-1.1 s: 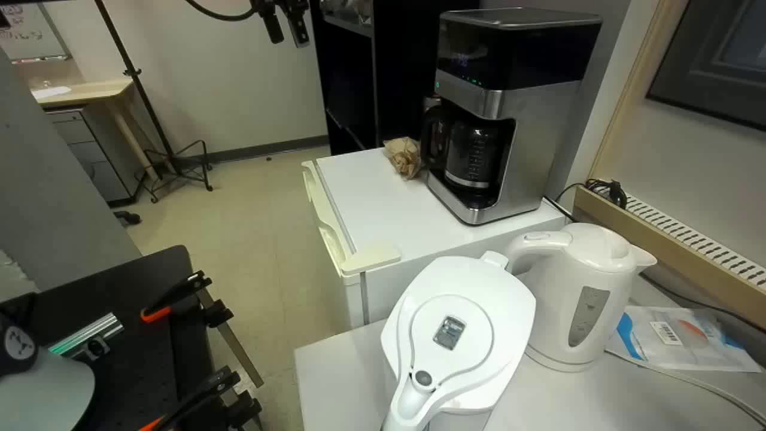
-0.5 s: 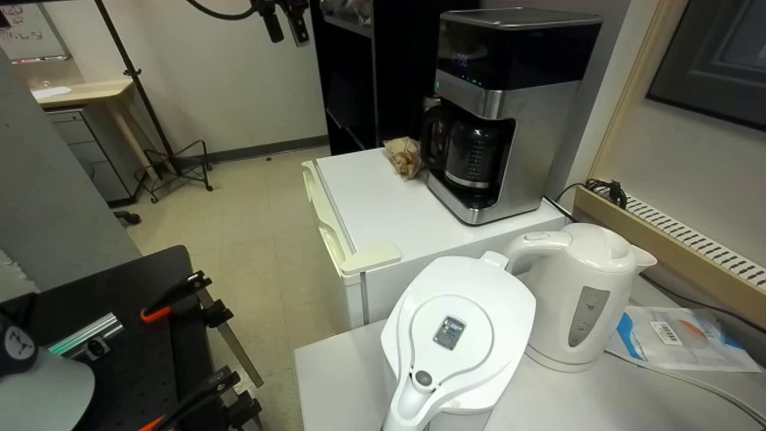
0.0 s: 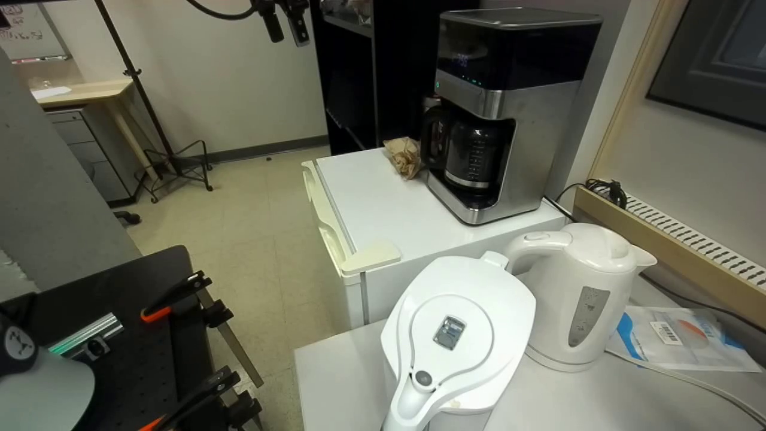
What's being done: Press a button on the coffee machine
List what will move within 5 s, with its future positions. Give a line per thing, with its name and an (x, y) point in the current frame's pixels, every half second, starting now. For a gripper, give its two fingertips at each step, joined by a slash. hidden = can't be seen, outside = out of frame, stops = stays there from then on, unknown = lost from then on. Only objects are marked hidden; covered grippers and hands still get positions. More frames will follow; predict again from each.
gripper: (306, 46)/(283, 43) (306, 46)/(283, 43) (309, 49)/(285, 47) (339, 60)/(307, 67) (375, 74)/(356, 83) (397, 84)/(397, 84) (422, 91)/(422, 91) (442, 94)/(441, 94) (457, 91)/(457, 92) (465, 94)/(464, 94) (467, 94)/(466, 95)

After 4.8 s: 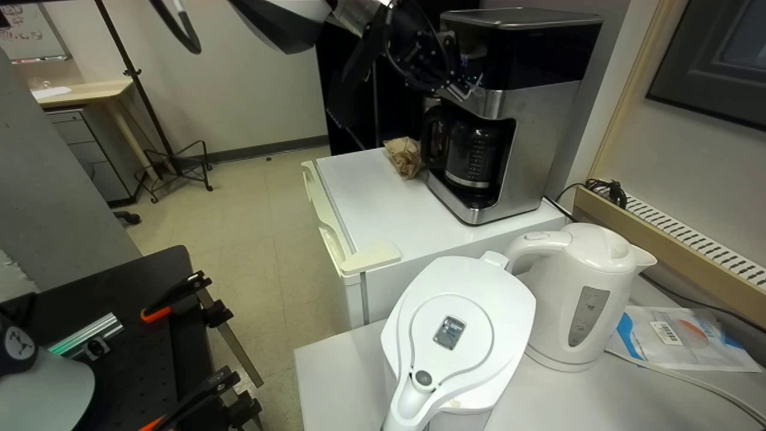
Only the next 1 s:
gripper: (467, 94)/(466, 95) (467, 94)/(466, 95) (461, 74)/(460, 75)

